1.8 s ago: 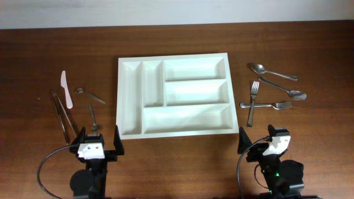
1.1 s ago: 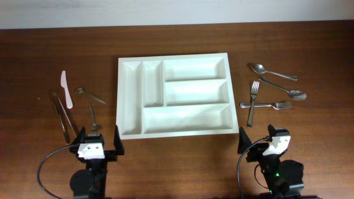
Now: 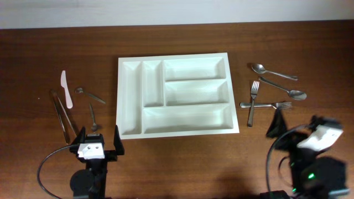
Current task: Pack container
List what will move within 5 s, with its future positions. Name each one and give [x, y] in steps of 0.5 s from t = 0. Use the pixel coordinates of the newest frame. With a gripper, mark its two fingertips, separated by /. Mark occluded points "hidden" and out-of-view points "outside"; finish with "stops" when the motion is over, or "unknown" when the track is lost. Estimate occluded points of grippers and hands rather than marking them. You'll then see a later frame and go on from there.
robot's right gripper: [274, 111]/[306, 117] [274, 71]/[309, 77] [251, 80]/[273, 88] [255, 94]/[275, 101] [245, 93]/[266, 97] [246, 97]/[265, 102] [250, 98]/[259, 101] [252, 96]/[255, 97] [245, 93]/[254, 97] [244, 99]/[252, 103] [248, 101]/[248, 101]

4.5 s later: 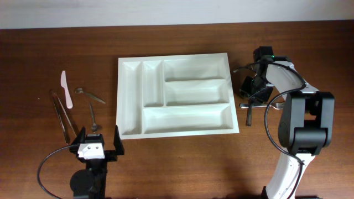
metal fork: [251, 103] [248, 102] [244, 93] [238, 77] [229, 65] [205, 72] [192, 75] stops
robot's right gripper: [244, 99]/[252, 103] [248, 101]/[248, 101] [259, 100]/[259, 101] [265, 70]/[265, 70] [228, 52]/[229, 52] [196, 61]/[196, 61] [196, 64]/[200, 76] [217, 58]/[236, 73] [268, 77]/[288, 94] [290, 88]/[307, 107] [287, 88]/[302, 104]

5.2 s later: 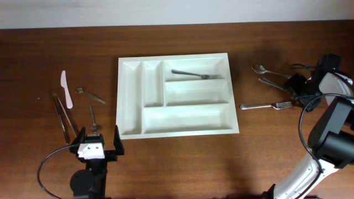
large metal spoon: [284, 89] [284, 89] [282, 88] [277, 88] [271, 90] [278, 74] [254, 67] [209, 78] [201, 89] [196, 94] [192, 95]
robot's right gripper: [286, 88]/[301, 104] [287, 90]/[301, 104] [290, 92]/[299, 102] [294, 88]/[294, 88] [289, 88]/[289, 88] [297, 69]/[297, 69] [279, 60]/[279, 60] [222, 69]/[222, 69] [219, 83]/[219, 83] [209, 88]/[209, 88] [209, 83]/[213, 86]

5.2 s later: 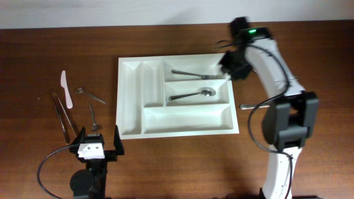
robot's right gripper: [222, 76]/[226, 79] [266, 49]/[285, 60] [255, 67]/[275, 72] [241, 68]/[262, 69] [244, 71]/[266, 71] [246, 70]/[264, 71] [250, 47]/[273, 49] [267, 51]/[289, 58] [268, 60]/[289, 67] [262, 71]/[284, 78] [263, 62]/[283, 70]

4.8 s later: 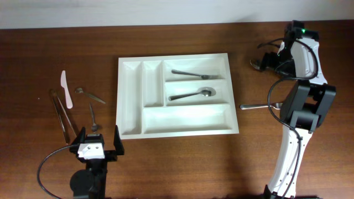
robot's right gripper: [262, 71]/[282, 78] [269, 55]/[285, 68] [274, 52]/[284, 71] [269, 60]/[280, 78] [267, 68]/[279, 86] [257, 67]/[269, 87] [259, 59]/[268, 77] [262, 66]/[270, 83] [262, 72]/[271, 89] [275, 69]/[279, 85] [274, 61]/[278, 81]

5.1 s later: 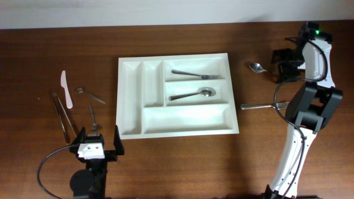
large metal spoon: [271, 71] [270, 73] [267, 82] [266, 84] [262, 82] [258, 81] [257, 79] [266, 75] [276, 71] [270, 59] [263, 50]
robot's right gripper: [272, 63]/[277, 82] [266, 70]/[272, 89] [261, 78]/[271, 95] [264, 78]/[270, 85] [258, 78]/[264, 85] [245, 78]/[251, 84] [249, 85]/[249, 85] [252, 85]/[252, 85] [274, 75]/[274, 75] [267, 61]/[267, 61] [238, 48]/[238, 48]

